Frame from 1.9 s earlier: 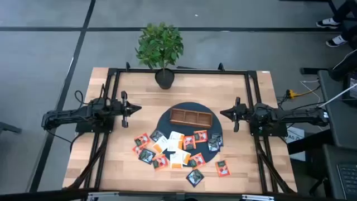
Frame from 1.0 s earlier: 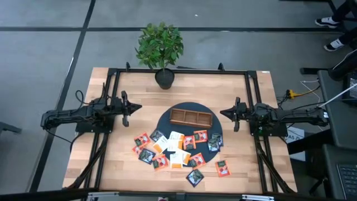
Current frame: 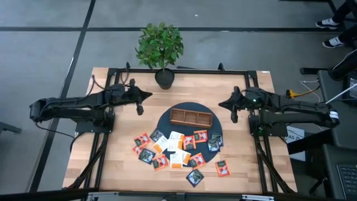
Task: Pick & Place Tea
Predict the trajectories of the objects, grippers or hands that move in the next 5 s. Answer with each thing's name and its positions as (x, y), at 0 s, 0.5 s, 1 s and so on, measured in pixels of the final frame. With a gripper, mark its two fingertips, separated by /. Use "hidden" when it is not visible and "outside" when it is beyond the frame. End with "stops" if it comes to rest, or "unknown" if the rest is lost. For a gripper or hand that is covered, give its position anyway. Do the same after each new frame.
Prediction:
dark tea packet: (214, 145) (214, 145) (214, 145) (214, 145) (214, 145) (214, 145) (214, 145) (213, 145) (213, 146) (210, 148) (209, 151)
dark tea packet: (218, 140) (218, 140) (218, 140) (218, 140) (218, 140) (218, 140) (217, 140) (216, 141) (216, 142) (214, 144) (214, 146)
robot's left gripper: (153, 94)/(153, 94) (157, 104)/(157, 104) (156, 113)/(156, 113) stops
robot's right gripper: (219, 105)/(219, 105) (217, 116)/(217, 116) (219, 126)/(219, 126) (220, 135)/(220, 135) (219, 138)/(219, 135) (219, 141)/(220, 133) (216, 142)/(217, 135) (215, 143)/(216, 136) (215, 144)/(216, 137) (212, 147)/(213, 140) (211, 148)/(212, 142)

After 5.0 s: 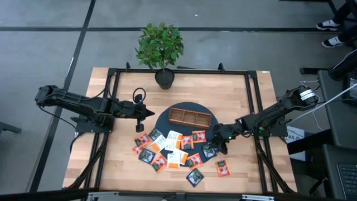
dark tea packet: (209, 151) (209, 151) (209, 151) (208, 152) (208, 154) (207, 155) (207, 155) (207, 155) (207, 155) (207, 156) (207, 159)
robot's right gripper: (211, 148)/(212, 142) (211, 148)/(211, 142) (210, 149)/(210, 143) (209, 149)/(210, 144) (210, 147)/(210, 146) (209, 145)/(209, 145) (208, 145)/(208, 144) (208, 149)/(208, 145) (209, 151)/(208, 144) stops

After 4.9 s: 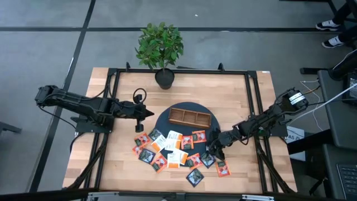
robot's left gripper: (154, 114)/(154, 114) (154, 114)/(154, 114) (154, 114)/(154, 114) (154, 114)/(154, 114) (167, 121)/(167, 121) (169, 124)/(169, 124) stops
robot's right gripper: (207, 153)/(207, 145) (206, 149)/(206, 141) (207, 146)/(207, 137) (210, 147)/(210, 139) (211, 150)/(210, 142) (210, 152)/(209, 144) (210, 152)/(208, 144) (207, 151)/(205, 143) (205, 151)/(203, 142) (204, 149)/(202, 140) (204, 148)/(202, 139)

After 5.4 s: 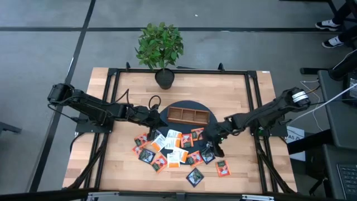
dark tea packet: (207, 156) (207, 156) (207, 156) (207, 156) (206, 156) (205, 156) (204, 155) (202, 146) (202, 136) (203, 123) (203, 115)
robot's right gripper: (205, 154)/(203, 147) (202, 157)/(199, 149) (204, 157)/(201, 150) (205, 158)/(201, 151) (204, 155)/(202, 151) (203, 152)/(203, 152) (201, 151)/(200, 151) (201, 145)/(201, 145) (204, 133)/(204, 133) (203, 120)/(203, 120) (203, 111)/(203, 111)

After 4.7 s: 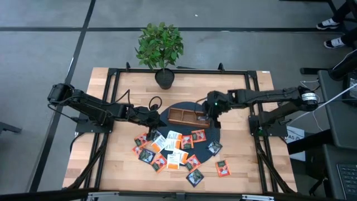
robot's right gripper: (203, 115)/(203, 115) (203, 112)/(203, 112) (202, 112)/(202, 112) (201, 111)/(201, 111) (201, 111)/(201, 111) (201, 112)/(201, 112) (201, 111)/(201, 111) (200, 112)/(200, 112) (201, 112)/(201, 112) (202, 114)/(202, 111) (201, 111)/(202, 107)

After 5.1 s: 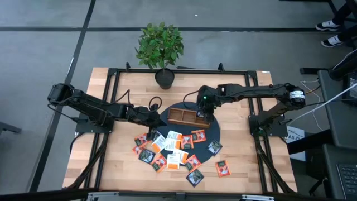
robot's left gripper: (167, 126)/(167, 126) (164, 126)/(164, 126) (164, 128)/(164, 128) (164, 127)/(164, 127) (163, 131)/(162, 133) (163, 131)/(163, 135) (162, 131)/(163, 137) (164, 131)/(164, 137) (163, 135)/(162, 141) (162, 135)/(160, 142) (159, 137)/(158, 144)
robot's right gripper: (202, 111)/(202, 107) (203, 111)/(203, 110) (201, 121)/(201, 121) (200, 124)/(201, 123) stops

